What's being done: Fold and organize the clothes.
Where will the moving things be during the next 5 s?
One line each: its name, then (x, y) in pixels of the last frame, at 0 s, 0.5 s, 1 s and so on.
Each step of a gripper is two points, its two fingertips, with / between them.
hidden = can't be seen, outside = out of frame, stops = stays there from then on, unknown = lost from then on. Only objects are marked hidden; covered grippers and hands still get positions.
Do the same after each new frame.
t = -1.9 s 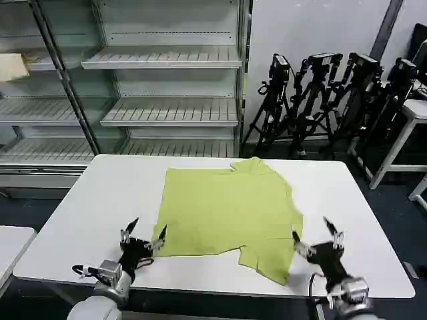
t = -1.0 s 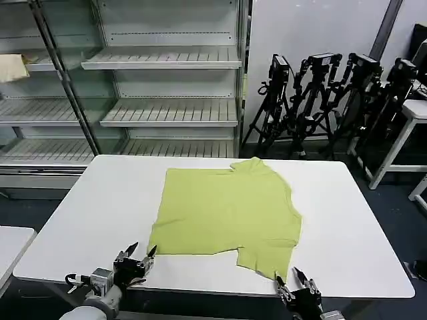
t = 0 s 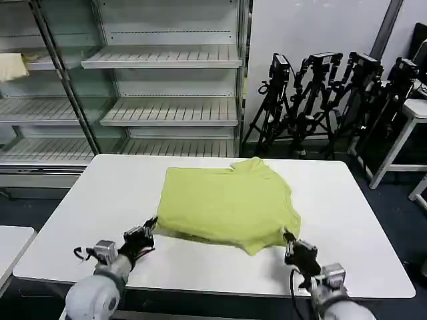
lime green T-shirt: (229, 204) (229, 198) (228, 195) (228, 196) (227, 201) (225, 218) (223, 228) (222, 230) stops
robot's left gripper: (159, 210)/(159, 210) (155, 196)/(174, 196) (151, 200)/(172, 201) (161, 214)/(161, 214) (162, 222)/(162, 222) (148, 248)/(155, 250) (131, 235)/(156, 242) (145, 203)/(167, 211) (147, 191)/(167, 196) (145, 192)/(164, 195) (152, 194)/(152, 194)
robot's right gripper: (280, 211)/(280, 211) (266, 196)/(287, 192) (278, 203)/(299, 199) (291, 220)/(291, 220) (293, 227)/(293, 227) (297, 248)/(297, 248) (288, 244)/(314, 238) (272, 197)/(295, 194) (254, 177)/(274, 175) (245, 179)/(264, 177) (249, 177)/(249, 177)

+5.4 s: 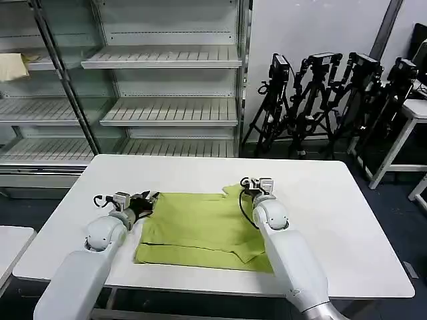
lime green T-shirt: (219, 231) (218, 233) (218, 235) (217, 237) (217, 241) (218, 242) (218, 242) (219, 242) (220, 243) (221, 243) (211, 242)
robot's left gripper: (155, 196)/(155, 196) (155, 195)/(155, 195) (150, 200)/(151, 200) (148, 209)/(149, 210) (151, 217)/(152, 217) (150, 218)/(150, 218) (139, 220)/(161, 225) (141, 219)/(163, 222) (153, 230)/(153, 230) (154, 234)/(154, 234) (152, 229)/(152, 229)
robot's right gripper: (250, 178)/(250, 178) (254, 176)/(254, 176) (265, 184)/(265, 184) (269, 201)/(269, 201) (270, 212)/(270, 212) (269, 216)/(269, 216) (258, 223)/(282, 218) (269, 221)/(295, 215) (279, 224)/(306, 219) stops

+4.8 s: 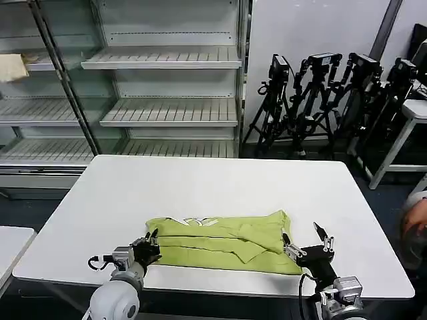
lime green T-shirt: (223, 243) (194, 241) (143, 231) (153, 232) (164, 234) (175, 235) (174, 235) (174, 235) (171, 234) (165, 233) (159, 233)
robot's left gripper: (156, 233)/(156, 233) (124, 222)/(124, 222) (82, 201)/(82, 201) (142, 207)/(143, 207) (183, 215)/(183, 215) (180, 210)/(203, 217) (180, 198)/(204, 204) (137, 213)/(160, 215) (143, 222)/(145, 222) (149, 228)/(149, 228) (124, 219)/(124, 219)

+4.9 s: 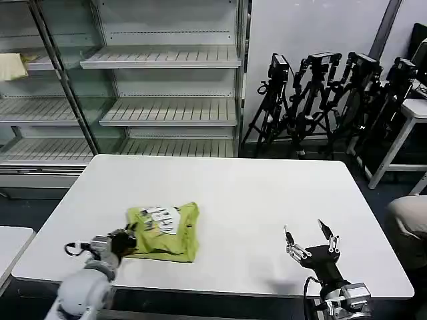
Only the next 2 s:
lime green T-shirt: (161, 233) (152, 232) (143, 232) (176, 225) (187, 224)
robot's left gripper: (136, 223)/(136, 223) (64, 189)/(64, 189) (154, 219)/(154, 220) (205, 215)/(206, 215) (207, 201)/(231, 208)
robot's right gripper: (285, 222)/(313, 217) (281, 221)/(309, 216) (285, 223)/(313, 218) (292, 213)/(321, 207) (300, 200)/(328, 194)

